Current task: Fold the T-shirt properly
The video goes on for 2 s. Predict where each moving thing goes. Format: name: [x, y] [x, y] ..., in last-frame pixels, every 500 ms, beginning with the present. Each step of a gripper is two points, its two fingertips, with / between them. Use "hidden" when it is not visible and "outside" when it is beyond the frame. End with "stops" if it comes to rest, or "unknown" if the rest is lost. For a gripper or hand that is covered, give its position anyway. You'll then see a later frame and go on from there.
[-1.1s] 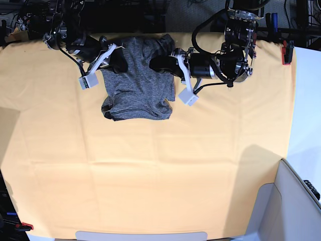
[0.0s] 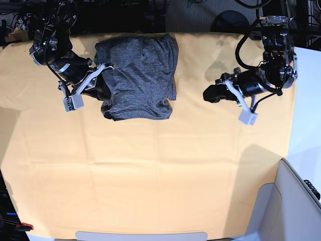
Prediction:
robot's left gripper: [205, 96]/[204, 96] [260, 61]/[260, 61] [240, 12]/[239, 12] [219, 4]/[219, 4] [205, 3]/[205, 3]
robot's right gripper: [111, 94]/[111, 94] [69, 38]/[69, 38] outside outside [122, 8]/[122, 8]

